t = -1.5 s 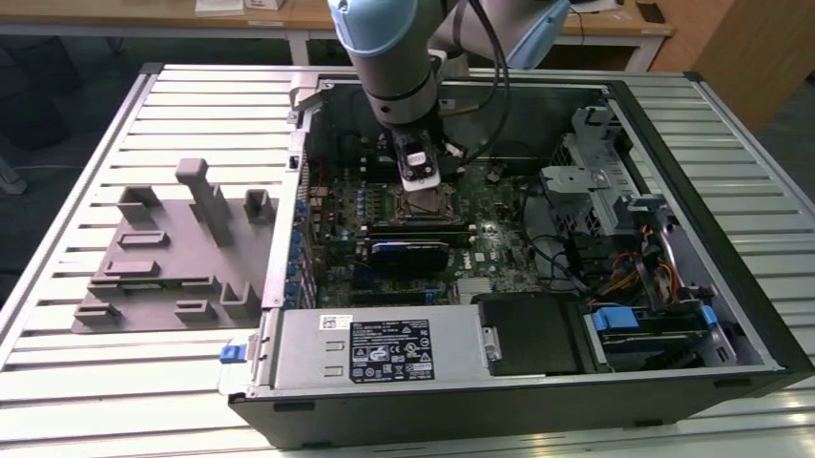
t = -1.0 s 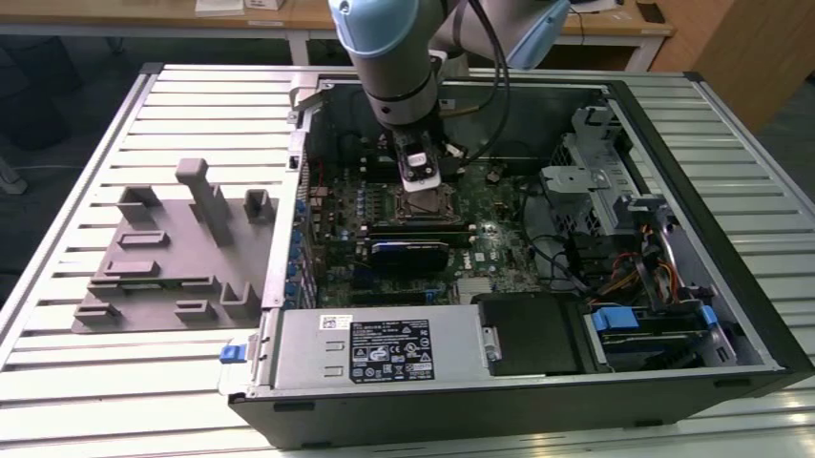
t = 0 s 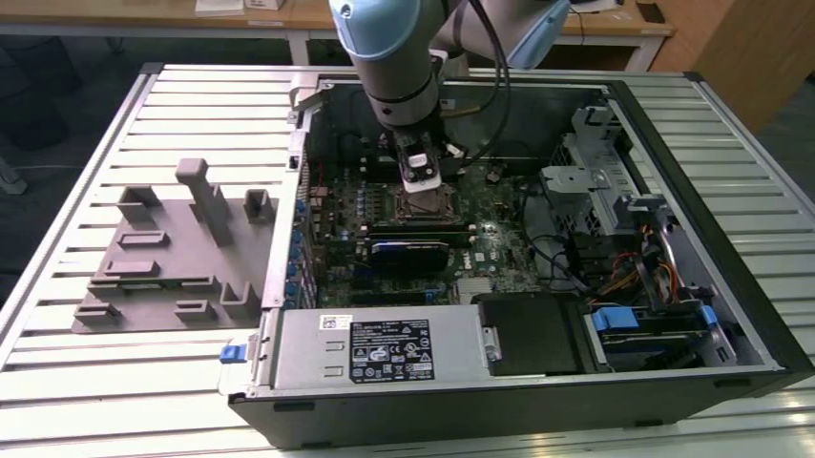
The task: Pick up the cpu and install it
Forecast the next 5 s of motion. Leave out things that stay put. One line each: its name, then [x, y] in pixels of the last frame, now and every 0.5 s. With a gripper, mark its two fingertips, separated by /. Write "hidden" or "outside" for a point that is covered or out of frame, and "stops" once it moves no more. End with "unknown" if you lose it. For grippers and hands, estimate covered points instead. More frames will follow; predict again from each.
gripper: [431, 179]/[431, 179] [432, 175]/[431, 175] [432, 170]/[432, 170] [433, 168]/[433, 167] [433, 168]/[433, 168] [433, 173]/[433, 173] [433, 180]/[433, 180] [432, 186]/[432, 186] [428, 191]/[427, 191] [422, 193]/[422, 193] [420, 194]/[420, 193]

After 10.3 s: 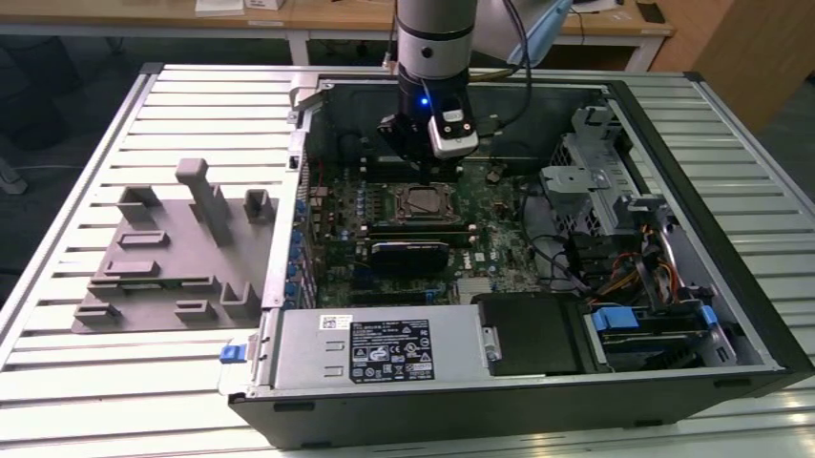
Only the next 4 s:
gripper: [426, 181]/[426, 181] [426, 183]/[426, 182] [427, 185]/[426, 185] [427, 189]/[427, 189] [428, 193]/[427, 193] [428, 197]/[428, 197] [429, 201]/[428, 201] stops

